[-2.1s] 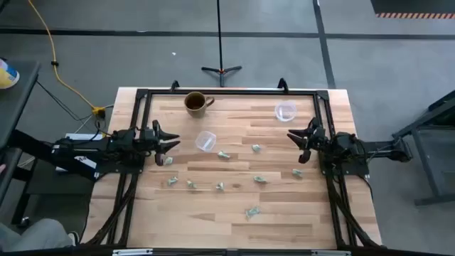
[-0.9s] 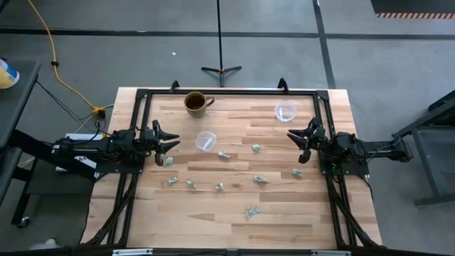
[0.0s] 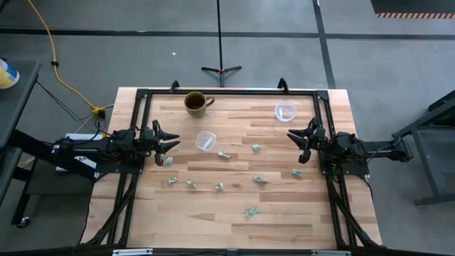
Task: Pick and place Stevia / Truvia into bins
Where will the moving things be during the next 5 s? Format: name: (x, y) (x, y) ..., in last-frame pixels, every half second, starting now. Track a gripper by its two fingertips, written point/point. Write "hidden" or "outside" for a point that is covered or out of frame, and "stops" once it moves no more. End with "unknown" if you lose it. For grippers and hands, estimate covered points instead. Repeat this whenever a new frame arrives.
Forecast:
robot's left gripper: (179, 136)/(180, 142) (179, 136)/(180, 142) (179, 136)/(180, 142) (179, 136)/(180, 142) (179, 135)/(180, 141) (178, 133)/(179, 139) (177, 129)/(178, 135) stops
robot's right gripper: (287, 134)/(288, 131) (287, 134)/(288, 131) (287, 134)/(288, 131) (288, 133)/(289, 130) (290, 131)/(291, 128) (280, 144)/(283, 131) (280, 155)/(281, 143) (294, 172)/(296, 163) (296, 175)/(299, 165) (296, 177)/(298, 167) (291, 173)/(292, 172)

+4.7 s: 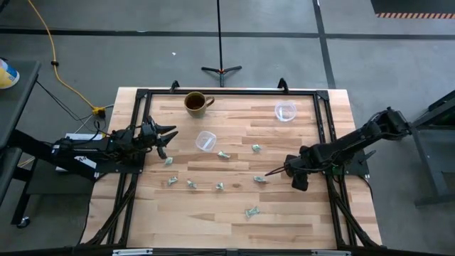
green sweetener packet: (256, 148) (256, 148) (256, 148) (256, 148) (256, 148) (256, 148) (256, 148) (256, 149) hidden (286, 114) hidden
robot's right gripper: (296, 176)/(298, 169) (280, 162)/(280, 161) (277, 117)/(277, 117) (282, 110)/(282, 110) (274, 114)/(278, 109) (257, 149)/(257, 138) (256, 154)/(255, 144) (255, 149)/(255, 147) (277, 111)/(278, 110) (284, 113)/(285, 111) (266, 141)/(264, 134)

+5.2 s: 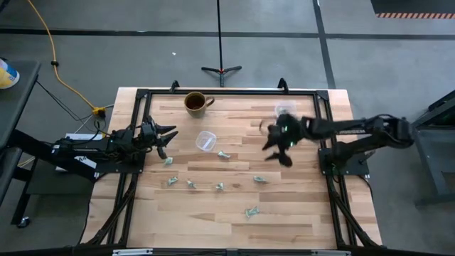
green sweetener packet: (259, 179) (259, 179) (259, 179) (257, 157) hidden (284, 112) hidden (284, 112) stops
robot's right gripper: (265, 159)/(262, 150) (263, 184)/(260, 175) (262, 182)/(260, 175) (257, 160)/(257, 160) (281, 114)/(281, 114) (286, 113)/(287, 112) (262, 152)/(260, 145) (259, 196)/(254, 184) (256, 211)/(251, 202) (256, 212)/(253, 205) (254, 214)/(250, 206)

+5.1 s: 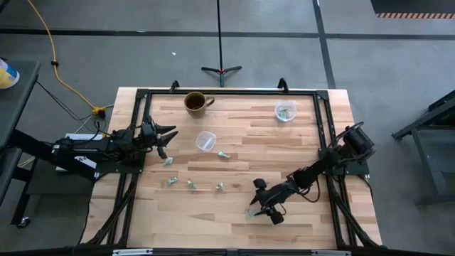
green sweetener packet: (252, 212) (252, 212) (241, 194) (223, 148) (208, 138) (207, 144) stops
green sweetener packet: (223, 154) (223, 154) (223, 154) (223, 154) (223, 154) (223, 154) (223, 154) (223, 154) (217, 156) (205, 142) (206, 142)
robot's right gripper: (254, 215)/(250, 206) (251, 216)/(248, 211) (238, 194)/(238, 194) (221, 150)/(221, 149) (205, 139)/(205, 139) (206, 141)/(206, 134) (225, 159)/(224, 151) (225, 158)/(224, 150) (216, 159)/(216, 158) (206, 142)/(206, 141) (207, 155)/(205, 149)

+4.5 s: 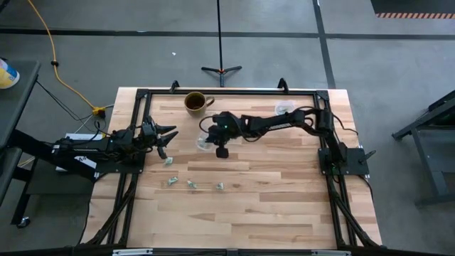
green sweetener packet: (220, 186) hidden hidden hidden hidden hidden hidden hidden hidden (205, 141) (205, 141)
robot's right gripper: (206, 142)/(206, 141) (207, 155)/(205, 149) (218, 190)/(212, 183) (222, 191)/(215, 183) (221, 191)/(216, 184) (222, 191)/(217, 186) (205, 166)/(204, 165) (206, 138)/(206, 136) (206, 135)/(205, 128) (244, 125)/(245, 121) (278, 129)/(279, 127)

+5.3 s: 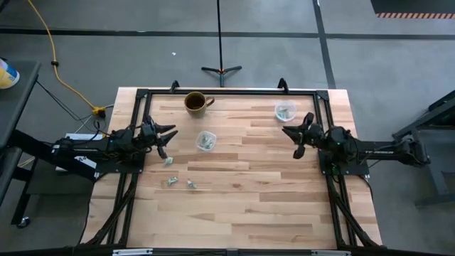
green sweetener packet: (168, 161) hidden hidden hidden hidden hidden hidden (205, 140) stops
robot's left gripper: (175, 125)/(177, 131) (183, 142)/(184, 154) (176, 154)/(179, 164) (166, 158)/(171, 167) (166, 160)/(168, 164) (194, 147)/(195, 149) (203, 137)/(204, 139) (205, 137)/(206, 142) (205, 148)/(206, 159) (176, 169)/(182, 177) (171, 177)/(177, 184)

